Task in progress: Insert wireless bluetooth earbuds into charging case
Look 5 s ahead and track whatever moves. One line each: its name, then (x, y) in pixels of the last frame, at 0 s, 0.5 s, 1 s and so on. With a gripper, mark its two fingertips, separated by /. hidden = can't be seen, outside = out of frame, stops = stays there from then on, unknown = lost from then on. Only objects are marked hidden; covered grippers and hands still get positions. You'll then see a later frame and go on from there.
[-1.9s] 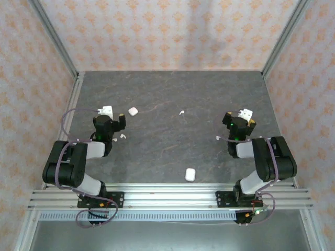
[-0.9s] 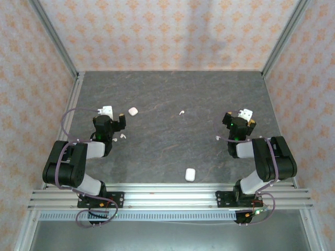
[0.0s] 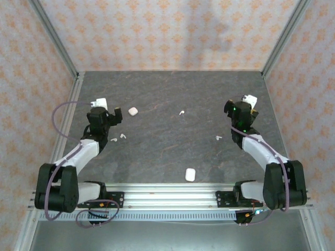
white oblong charging case: (190, 175) (190, 175) (190, 175) (190, 175) (187, 172) (174, 156) (171, 148) (171, 147) (171, 147) hidden (166, 138)
robot's left gripper: (96, 111)/(115, 109) (102, 120)/(122, 117) (110, 130)/(129, 128) (111, 130)/(130, 129) (111, 133)/(131, 132) (112, 133)/(131, 131) (116, 137)/(135, 135) (120, 137)/(137, 136) (122, 138)/(140, 137) (125, 138)/(140, 137) (125, 133)/(139, 135)
robot's right gripper: (230, 103)/(249, 108) (193, 141)/(211, 142) (186, 168)/(199, 168) (183, 175)/(196, 175) (184, 177)/(192, 175) (171, 161)/(176, 155) (168, 151)/(173, 144) (166, 148)/(176, 137) (164, 151)/(174, 140) (169, 150)/(174, 144) (166, 141)/(169, 135)

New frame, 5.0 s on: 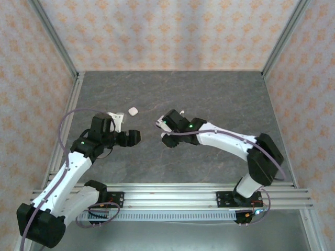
white oblong charging case: (166, 138) (161, 130) (158, 129) (157, 129) (155, 131) (149, 131) (143, 127) (141, 127) (141, 129) (130, 130) (126, 132)
robot's left gripper: (125, 133)/(139, 135) (141, 129)/(149, 132) (147, 128)/(154, 131) (154, 129)/(158, 131) (153, 128)/(155, 129) (144, 131)/(146, 132) (140, 128)/(141, 129) (135, 128)/(136, 128) (137, 133)/(138, 134) (127, 134)/(128, 136) (122, 136)/(124, 137)
robot's right gripper: (166, 141)/(170, 135) (161, 133)/(164, 125) (158, 135)/(160, 127) (157, 134)/(159, 127) (157, 138)/(161, 122) (158, 124)/(167, 112) (148, 129)/(156, 119) (143, 125)/(151, 117) (146, 115)/(156, 109) (156, 111)/(166, 109) (136, 121)/(146, 118)

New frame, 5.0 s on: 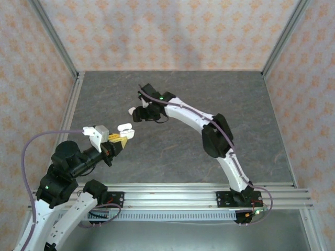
white oblong charging case: (126, 132) (126, 133) (127, 134) (126, 134) (125, 135) (125, 135) (129, 133) (132, 134) (135, 134) stops
robot's left gripper: (122, 136)/(124, 138) (122, 138)/(124, 140) (122, 139)/(124, 140) (121, 140)/(123, 141) (121, 140)/(122, 142) (121, 140)/(123, 141) (125, 138)/(126, 139) (127, 139)/(128, 140) (133, 139)/(134, 140) stops
robot's right gripper: (135, 121)/(145, 118) (125, 131)/(133, 127) (121, 134)/(129, 129) (120, 138)/(127, 133) (125, 138)/(128, 136) (168, 130)/(170, 129) (178, 138)/(185, 138) (178, 133)/(185, 133) (178, 138)/(184, 138) (179, 137)/(182, 137) (183, 137)/(184, 136)

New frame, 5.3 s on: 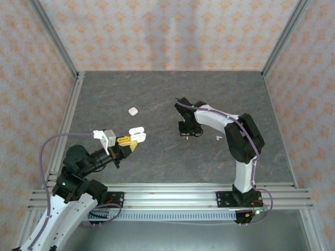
white oblong charging case: (138, 135) (136, 134) (139, 127) (142, 120) (148, 119) (151, 120) (150, 119) (151, 119) (152, 121) (153, 124) (154, 126)
white wireless earbud: (187, 137) (183, 131) (173, 119) (162, 107) (158, 107) (155, 112) (155, 115) (155, 117) (156, 119) (157, 121) (158, 124)
robot's left gripper: (134, 139)/(135, 141) (132, 139)/(133, 140) (135, 131)/(136, 132) (138, 124)/(139, 125) (144, 122)/(145, 124) (146, 123)/(147, 125) (146, 123)/(147, 124) (147, 123)/(147, 124) (147, 123)/(148, 125) (148, 127)/(149, 129) (149, 129)/(150, 131)
robot's right gripper: (185, 136)/(187, 136) (182, 129)/(183, 129) (175, 106)/(176, 106) (165, 106)/(165, 106) (160, 108)/(160, 107) (159, 112)/(159, 112) (159, 116)/(159, 116) (157, 121)/(159, 115) (160, 118)/(165, 110) (159, 116)/(163, 110) (154, 117)/(155, 113)

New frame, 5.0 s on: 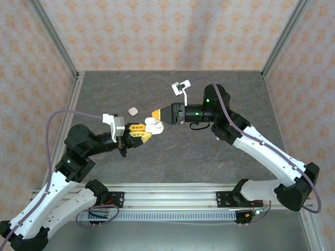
white oblong charging case: (154, 126) (156, 127) (158, 128) (158, 130) (159, 131) (159, 132) (160, 133) (159, 133) (156, 131) (151, 127) (149, 124)
white wireless earbud: (158, 124) (161, 126) (162, 128) (163, 131) (163, 133) (164, 134) (164, 134) (163, 134) (161, 132) (157, 128) (155, 125)
robot's left gripper: (149, 129)/(150, 131) (151, 129)/(152, 131) (152, 129)/(153, 131) (154, 129)/(154, 131) (154, 123)/(157, 135) (158, 130)/(159, 141) (159, 132)/(160, 138) (157, 134)/(158, 136) (156, 133)/(157, 135) (149, 129)/(150, 131) (147, 124)/(148, 127)
robot's right gripper: (154, 117)/(155, 113) (153, 120)/(153, 116) (154, 122)/(153, 120) (155, 123)/(155, 121) (157, 127)/(157, 126) (157, 127)/(157, 126) (157, 128)/(157, 126) (157, 127)/(159, 120) (167, 120)/(171, 114) (190, 115)/(200, 114) (206, 131)/(215, 133)

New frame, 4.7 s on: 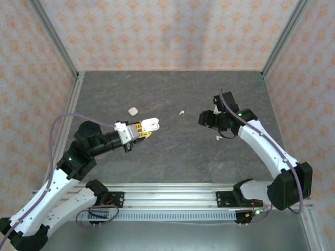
white oblong charging case: (150, 125) (149, 124) (153, 125) (156, 130) (157, 129) (157, 130) (157, 130) (157, 130) (158, 131) (160, 131) (162, 130)
white wireless earbud: (155, 126) (154, 124) (158, 127) (160, 131) (161, 131) (161, 131) (161, 131) (161, 132) (162, 132) (164, 133) (166, 131)
white wireless earbud: (218, 138) (218, 138) (218, 138) (218, 138) hidden (218, 138) (218, 138) hidden hidden hidden (171, 124)
robot's left gripper: (148, 127)/(149, 129) (147, 125)/(148, 128) (151, 127)/(151, 130) (154, 131)/(154, 134) (155, 131)/(155, 133) (155, 132)/(155, 134) (155, 132)/(155, 134) (154, 132)/(155, 134) (155, 132)/(155, 135) (158, 133)/(158, 135) (160, 131)/(161, 134)
robot's right gripper: (200, 122)/(210, 123) (207, 134)/(215, 135) (213, 135)/(220, 136) (216, 133)/(222, 134) (216, 142)/(221, 143) (215, 138)/(219, 139) (215, 138)/(219, 138) (215, 138)/(217, 138) (205, 129)/(205, 129) (185, 126)/(185, 126) (173, 127)/(173, 127)

